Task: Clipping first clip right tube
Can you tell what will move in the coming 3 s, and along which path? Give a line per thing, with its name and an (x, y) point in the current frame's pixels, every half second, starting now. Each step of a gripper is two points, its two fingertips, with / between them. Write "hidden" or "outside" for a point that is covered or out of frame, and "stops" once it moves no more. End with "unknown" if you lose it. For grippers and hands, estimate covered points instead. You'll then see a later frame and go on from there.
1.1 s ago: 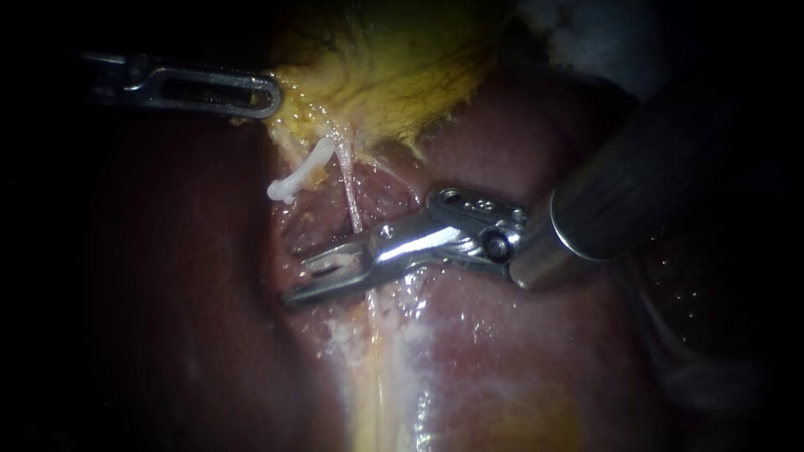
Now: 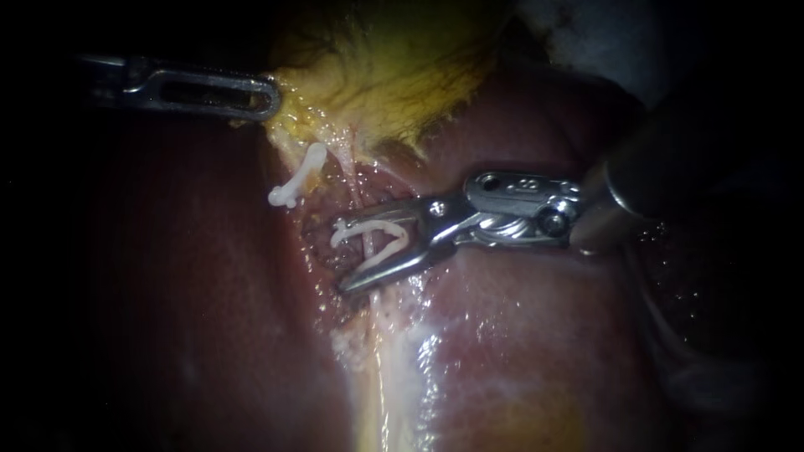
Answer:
white surgical clip: (372, 245) (398, 254) (421, 279) (393, 285) (368, 314) (362, 329) (356, 325)
right gripper: (334, 225)/(340, 290) (354, 232)/(371, 305) (382, 260)/(397, 326) (356, 271)/(369, 331) (324, 298)/(348, 364) (319, 318)/(345, 373) (314, 326)/(324, 355)

